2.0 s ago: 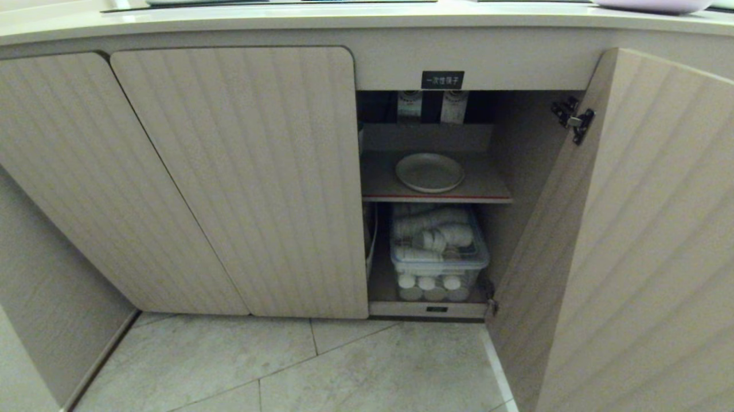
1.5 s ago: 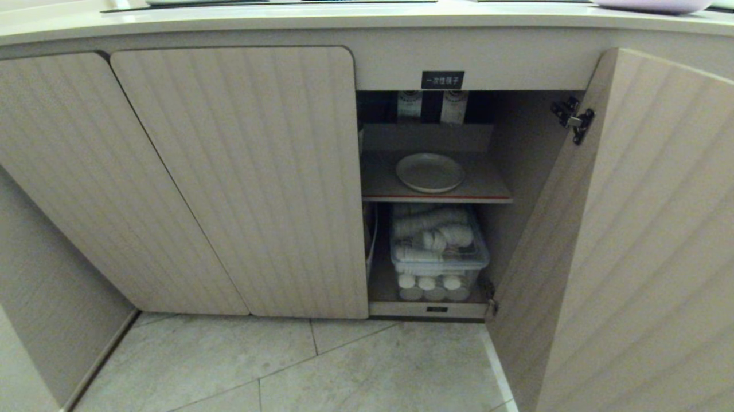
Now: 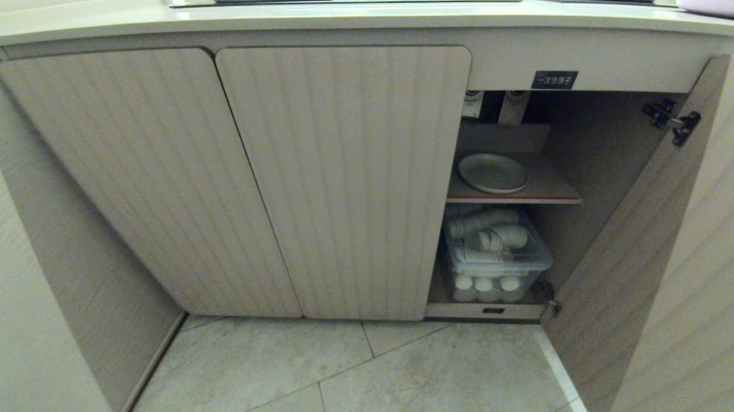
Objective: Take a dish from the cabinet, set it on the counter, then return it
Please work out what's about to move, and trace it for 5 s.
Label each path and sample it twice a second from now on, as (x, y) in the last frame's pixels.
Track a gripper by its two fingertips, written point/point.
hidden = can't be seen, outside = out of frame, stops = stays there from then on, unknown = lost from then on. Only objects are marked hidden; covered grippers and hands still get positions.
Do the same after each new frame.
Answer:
round white plate: (493, 173) (493, 173) (503, 187) (513, 202) (523, 217) (531, 227) stops

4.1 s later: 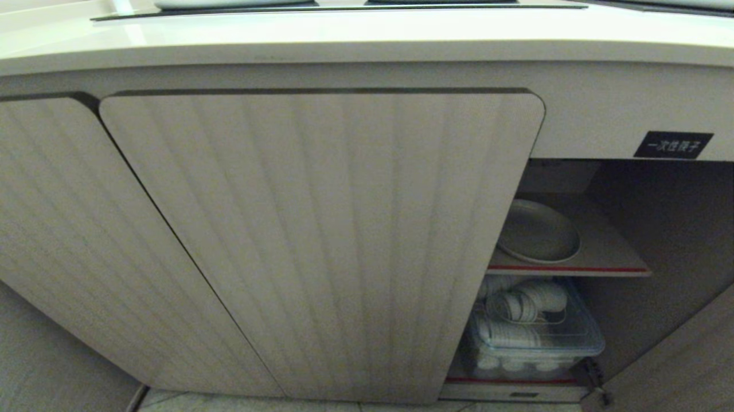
robot's right gripper: outside outside outside outside (691, 281)/(693, 282) (637, 268)/(639, 268) (611, 253)/(613, 253) (596, 244)/(598, 244) (585, 236)/(586, 236) (577, 234)/(579, 234) (573, 232)/(575, 232)

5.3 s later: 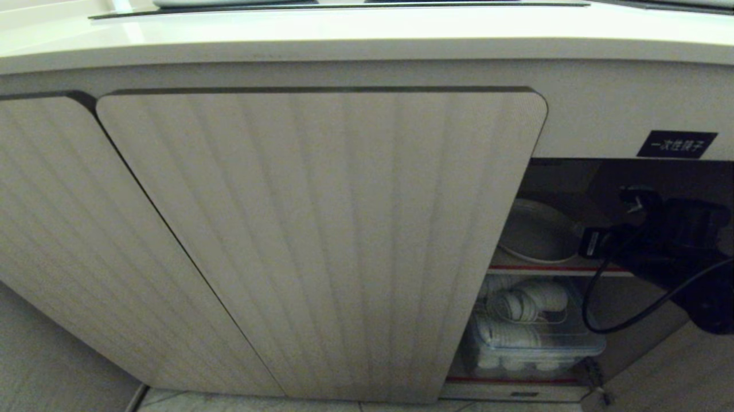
robot's right gripper: (574, 230)/(575, 230) (578, 232)/(580, 232) (578, 231)/(579, 232) (576, 234)/(577, 234) (572, 235)/(574, 235) (574, 232)/(575, 232) (569, 230)/(583, 229) (561, 228)/(595, 227) (562, 225)/(603, 225) (567, 224)/(613, 225) (568, 223)/(614, 224)

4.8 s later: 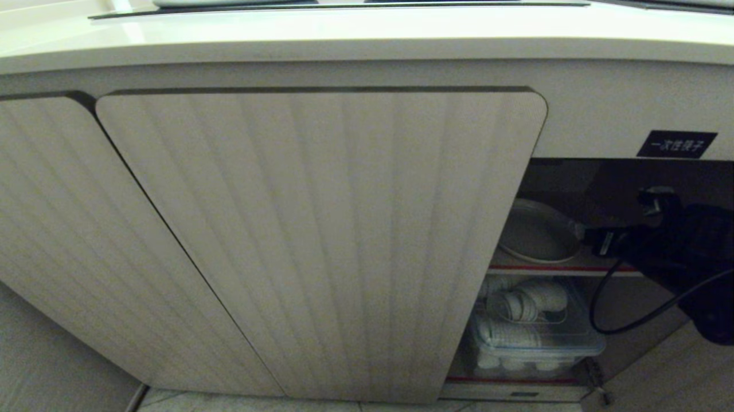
robot's right gripper: (568, 225)/(615, 226) (566, 225)/(613, 226) (563, 227)/(609, 228) (560, 233)/(605, 235) (559, 234)/(604, 236) (556, 236)/(601, 237) (556, 235)/(600, 237) (556, 235)/(600, 237) (555, 236)/(599, 238) (554, 241)/(599, 244) (554, 242)/(598, 246)

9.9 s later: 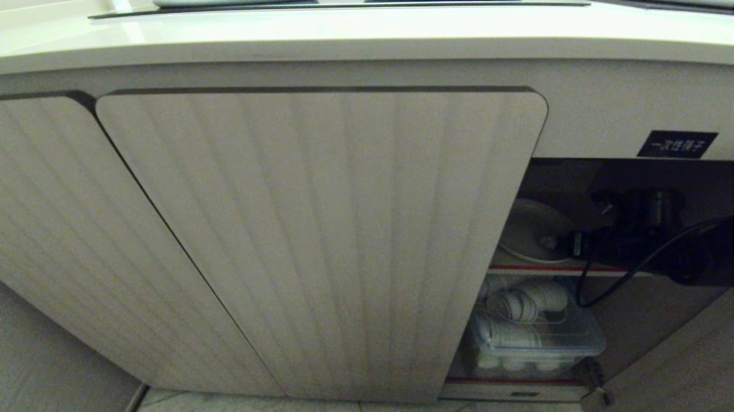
round white plate: (530, 230) (529, 230) (529, 230) (528, 230) (528, 230) (526, 230) (525, 230) (525, 230) (518, 228) (514, 239) (514, 243)
robot's right gripper: (542, 244)/(585, 249) (541, 244)/(584, 249) (540, 241)/(582, 245) (539, 240)/(581, 245) (538, 241)/(580, 246) (534, 239)/(576, 244) (534, 241)/(575, 245) (534, 241)/(576, 245) (542, 240)/(567, 243) (553, 240)/(555, 241) (554, 240)/(556, 240)

